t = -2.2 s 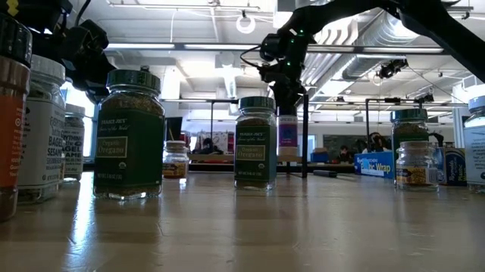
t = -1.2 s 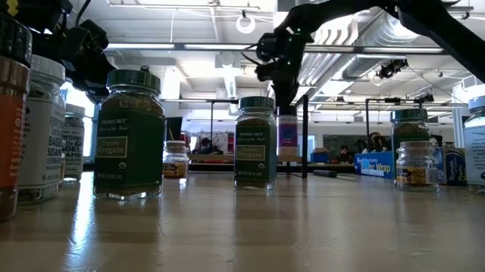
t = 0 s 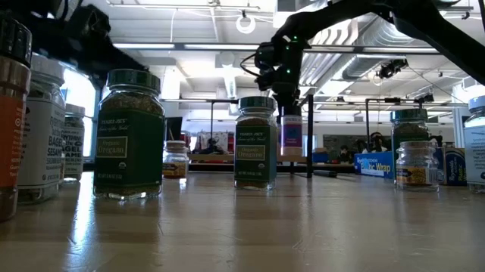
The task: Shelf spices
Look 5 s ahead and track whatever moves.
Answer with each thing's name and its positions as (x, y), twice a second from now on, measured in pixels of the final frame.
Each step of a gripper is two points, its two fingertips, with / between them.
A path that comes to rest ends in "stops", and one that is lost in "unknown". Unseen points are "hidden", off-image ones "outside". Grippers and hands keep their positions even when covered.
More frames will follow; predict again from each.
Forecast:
robot's left gripper: (146, 75)/(146, 69) (210, 63)/(210, 62) (259, 108)/(259, 108) (275, 122)/(275, 122) (281, 125)/(281, 125) (287, 124)/(287, 124) (274, 111)/(274, 111) (254, 97)/(254, 97) (258, 130)/(258, 130) (271, 130)/(271, 130) (277, 123)/(277, 123)
robot's right gripper: (282, 123)/(284, 123) (280, 78)/(285, 81) (294, 21)/(296, 31) outside outside outside (345, 39)/(351, 42) (330, 110)/(340, 116) (313, 134)/(316, 136) (305, 130)/(308, 133) (302, 125)/(305, 129)

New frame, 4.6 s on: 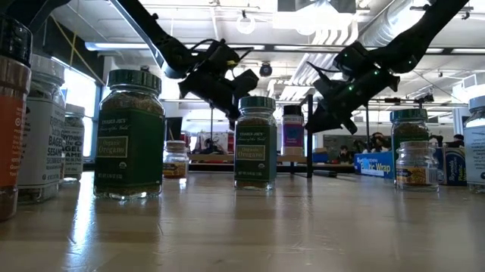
robot's left gripper: (273, 128)/(273, 128) (279, 122)/(279, 122) (278, 123)/(278, 123) (278, 123)/(278, 123) (287, 132)/(287, 132) (272, 139)/(272, 139) (274, 131)/(274, 131) (277, 126)/(277, 126) (277, 122)/(277, 122) (273, 123)/(273, 123) (272, 126)/(272, 126)
robot's right gripper: (304, 129)/(307, 132) (301, 124)/(304, 128) (301, 124)/(304, 127) (305, 123)/(309, 126) (306, 124)/(309, 127) (322, 144)/(326, 146) (305, 131)/(308, 134) (302, 127)/(306, 130) (306, 123)/(311, 125) (298, 125)/(301, 128) (302, 121)/(306, 123)

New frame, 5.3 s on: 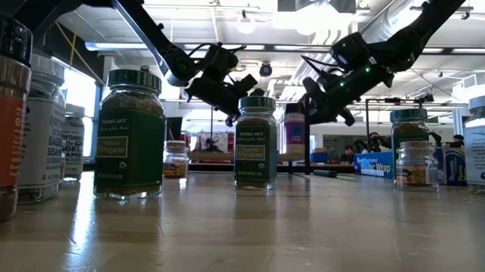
robot's left gripper: (272, 127)/(272, 127) (271, 129)/(271, 129) (271, 128)/(271, 128) (271, 128)/(271, 128) (271, 128)/(271, 128) (263, 104)/(263, 104) (229, 24)/(229, 24) outside (125, 8)/(125, 8) (132, 22)/(132, 22) (134, 32)/(134, 32)
robot's right gripper: (302, 124)/(306, 126) (318, 128)/(323, 130) (311, 126)/(315, 128) (296, 136)/(299, 139) (296, 133)/(299, 136) (338, 94)/(342, 96) (346, 57)/(349, 60) (309, 22)/(310, 26) outside outside outside

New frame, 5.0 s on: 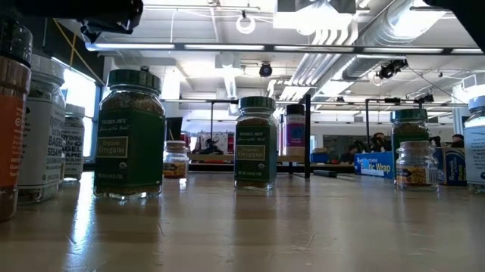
orange-label spice bottle: (3, 118) (3, 118) (0, 119) (2, 119) (1, 117) (0, 110) hidden (217, 122) (219, 144) (218, 149) (218, 149)
robot's left gripper: (134, 32)/(134, 32) (131, 36)/(131, 36) (131, 38)/(131, 38) (131, 39)/(131, 39) (131, 39)/(131, 39) (131, 39)/(131, 39) (130, 39)/(130, 39) (130, 35)/(130, 35) (147, 8)/(147, 8) (166, 54)/(166, 54) (194, 88)/(192, 85)
robot's right gripper: outside outside/(35, 19) outside/(18, 48) outside/(21, 22) outside/(23, 65) outside outside (197, 63)/(204, 65) (208, 115)/(216, 120) (206, 109)/(218, 116) (246, 24)/(256, 36)

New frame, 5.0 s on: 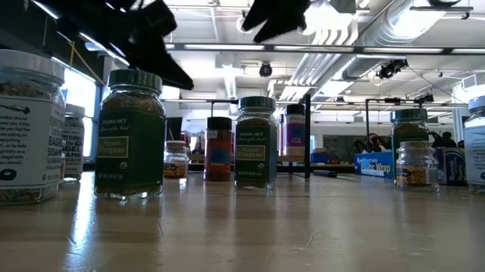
orange-label spice bottle: (218, 149) (218, 149) (221, 150) (223, 136) (237, 83) (252, 104) (267, 124) (275, 133) (277, 134) stops
robot's left gripper: (194, 88)/(192, 85) (220, 122)/(221, 119) (227, 126)/(232, 125) (227, 118)/(230, 115) (242, 59)/(247, 56) (255, 97)/(259, 96) (268, 116)/(273, 114) (280, 113)/(284, 111) (280, 112)/(284, 111) (281, 119)/(285, 117) (281, 118)/(286, 116)
robot's right gripper: (246, 24)/(256, 36) outside outside outside outside (316, 24)/(323, 26) (316, 27)/(321, 29) (313, 24)/(319, 27) stops

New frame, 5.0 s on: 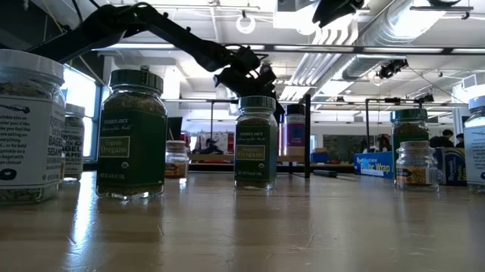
robot's left gripper: (281, 118)/(286, 116) (268, 95)/(273, 95) (261, 123)/(265, 124) (270, 127)/(273, 127) (270, 126)/(273, 127) (249, 90)/(250, 90) (199, 68)/(199, 68) (180, 72)/(180, 72) stops
robot's right gripper: (312, 23)/(318, 27) (312, 23)/(318, 27) (312, 23)/(318, 27) (312, 23)/(318, 27) (312, 23)/(318, 27) (334, 55)/(330, 63) (298, 44)/(286, 63) (229, 67)/(238, 81) (246, 94)/(257, 105) (245, 100)/(256, 110) (247, 102)/(252, 108)

